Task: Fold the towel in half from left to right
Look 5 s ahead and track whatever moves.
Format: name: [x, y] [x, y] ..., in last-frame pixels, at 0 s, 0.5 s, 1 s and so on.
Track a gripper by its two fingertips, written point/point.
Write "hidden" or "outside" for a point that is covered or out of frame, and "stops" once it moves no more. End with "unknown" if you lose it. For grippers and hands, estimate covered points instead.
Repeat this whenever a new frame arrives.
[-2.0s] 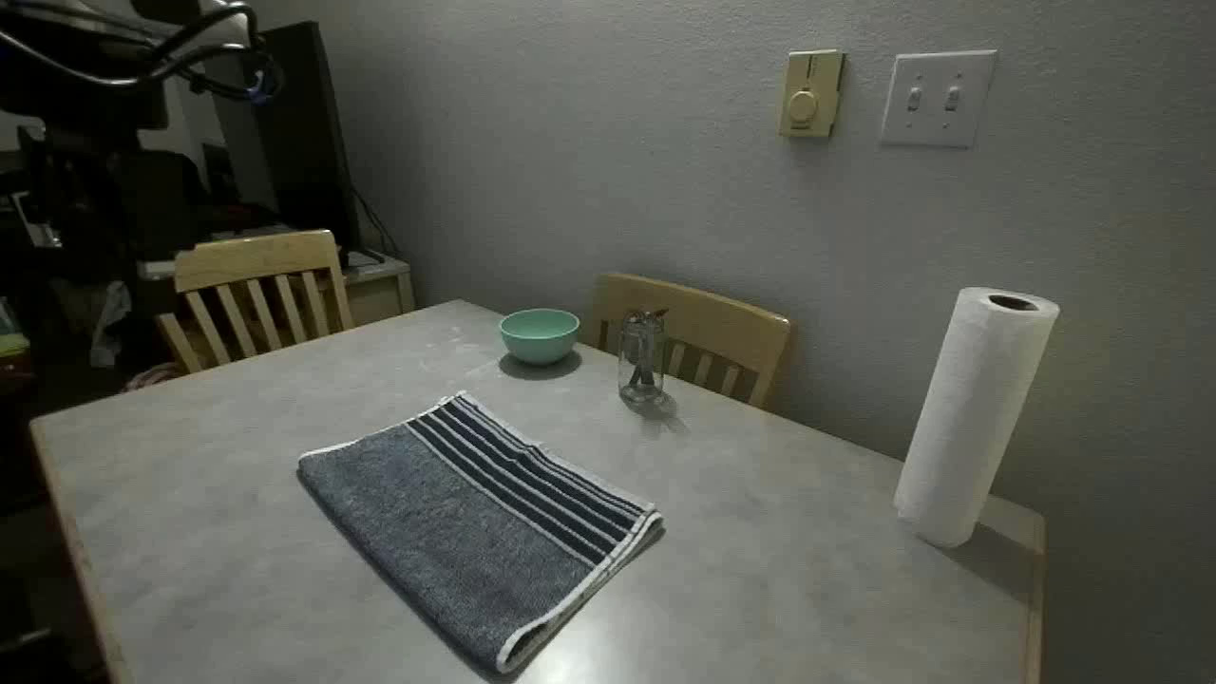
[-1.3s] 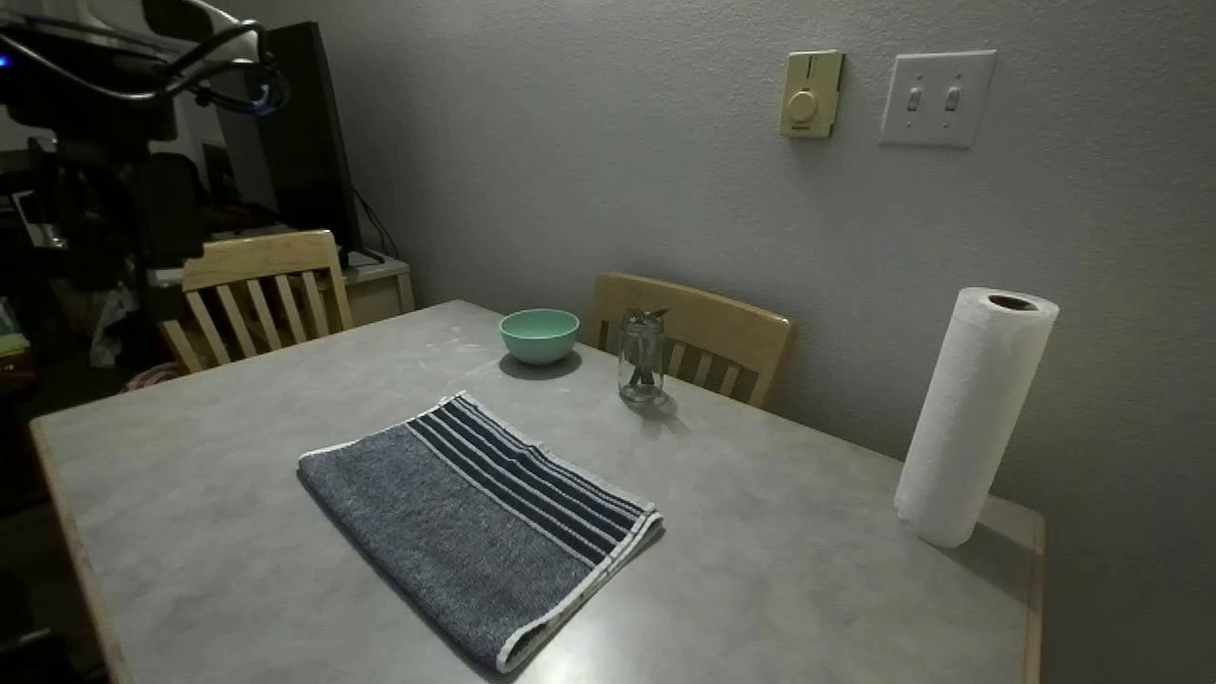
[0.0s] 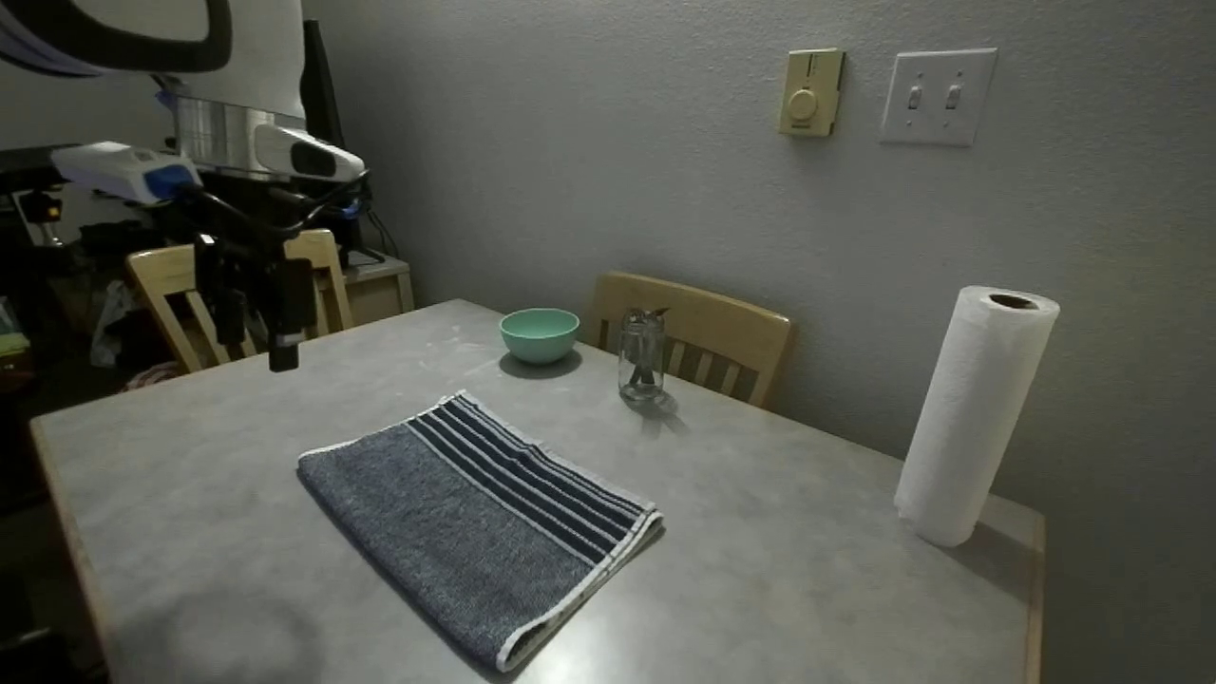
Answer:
gripper: [287, 367]/[235, 343] [318, 370]/[270, 348] [328, 370]/[287, 348] [350, 393]/[315, 376] [354, 394]/[320, 376] [360, 413]/[327, 395] [384, 418]/[356, 407] [404, 433]/[377, 423] [413, 436]/[387, 428] [411, 434]/[389, 428] [405, 435]/[396, 432]

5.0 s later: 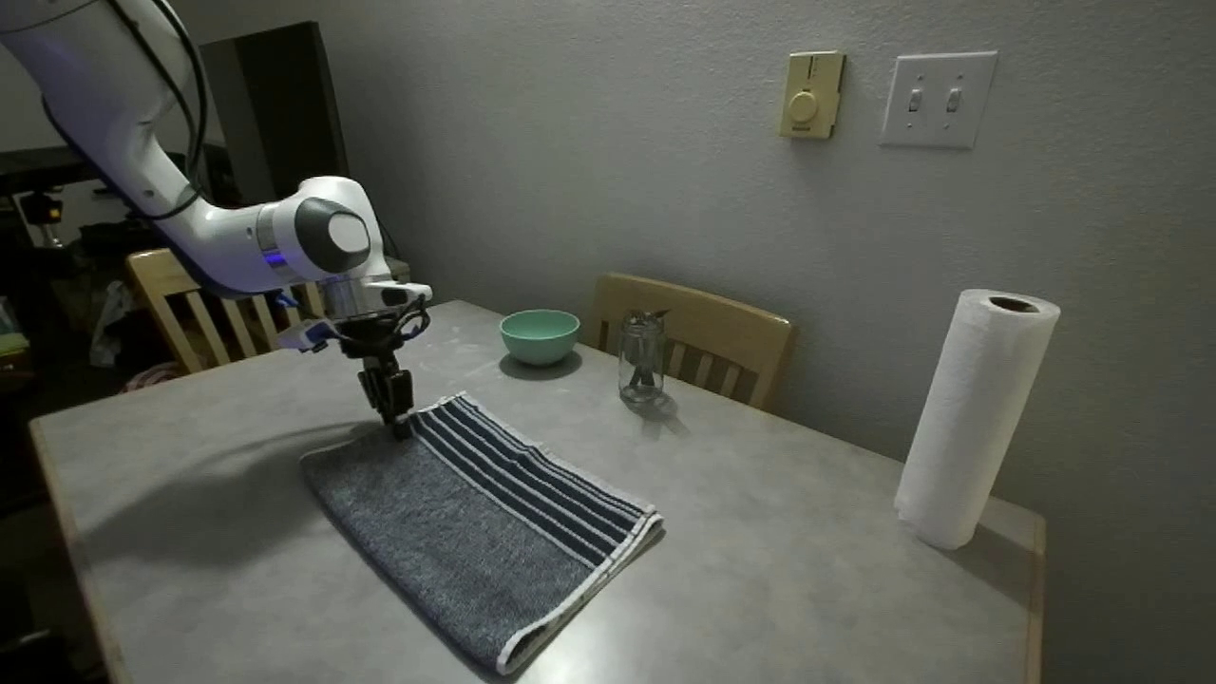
blue striped towel: [481, 523] [477, 516] [443, 481] [414, 449] [399, 435] [388, 432] [394, 437] [410, 448] [417, 458] [426, 475] [429, 485]
gripper: [405, 435]/[396, 432] [398, 436]/[396, 435] [376, 409]/[373, 408] [354, 373]/[350, 371] [346, 353]/[342, 352] [339, 346]/[334, 345] [368, 351]/[363, 350] [397, 368]/[392, 367] [399, 390]/[394, 388] [419, 430]/[413, 429] [432, 445]/[426, 445]

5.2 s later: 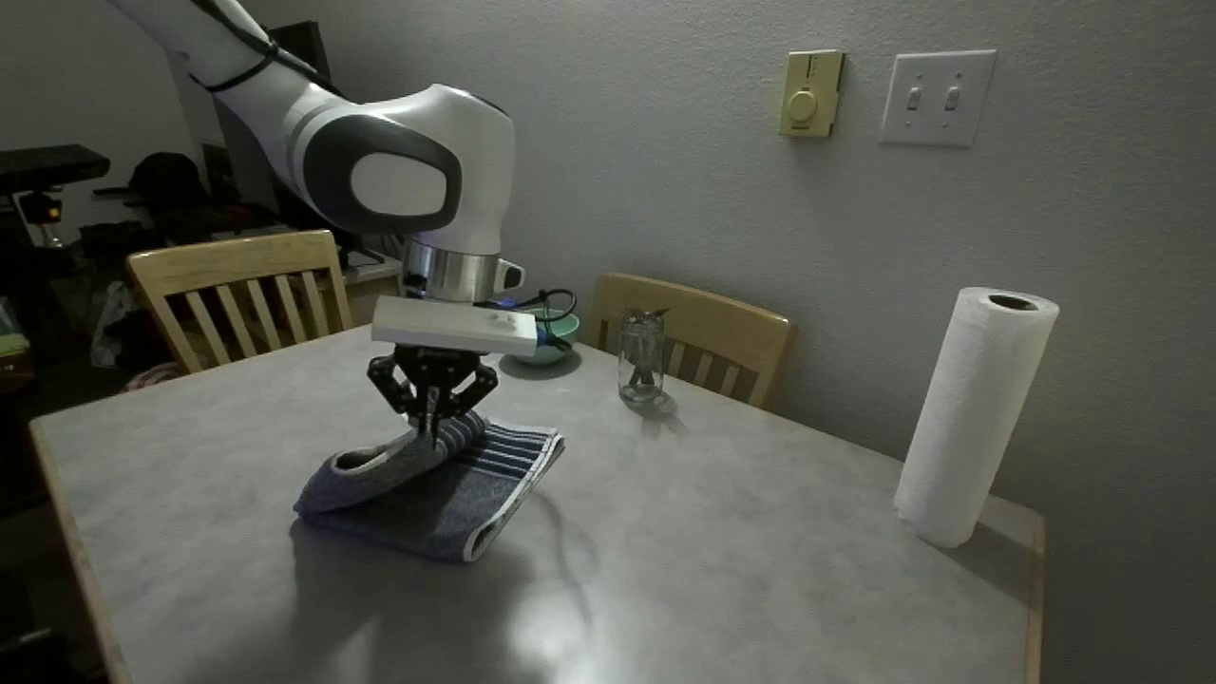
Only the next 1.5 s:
gripper: [431, 444]/[424, 444] [456, 437]/[415, 435] [464, 361]/[385, 367] [397, 364]/[332, 362]

